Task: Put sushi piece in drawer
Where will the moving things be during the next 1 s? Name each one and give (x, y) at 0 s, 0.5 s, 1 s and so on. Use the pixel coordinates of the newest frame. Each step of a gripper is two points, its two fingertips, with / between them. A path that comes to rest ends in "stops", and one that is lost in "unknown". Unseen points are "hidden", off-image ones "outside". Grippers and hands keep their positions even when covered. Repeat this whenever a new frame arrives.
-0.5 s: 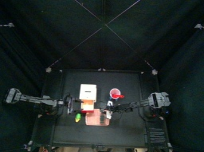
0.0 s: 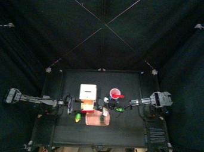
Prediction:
sushi piece: (95, 108) (88, 107) (87, 107)
robot's right gripper: (97, 110)/(97, 106) (90, 109)/(91, 105) (89, 110)/(90, 105)

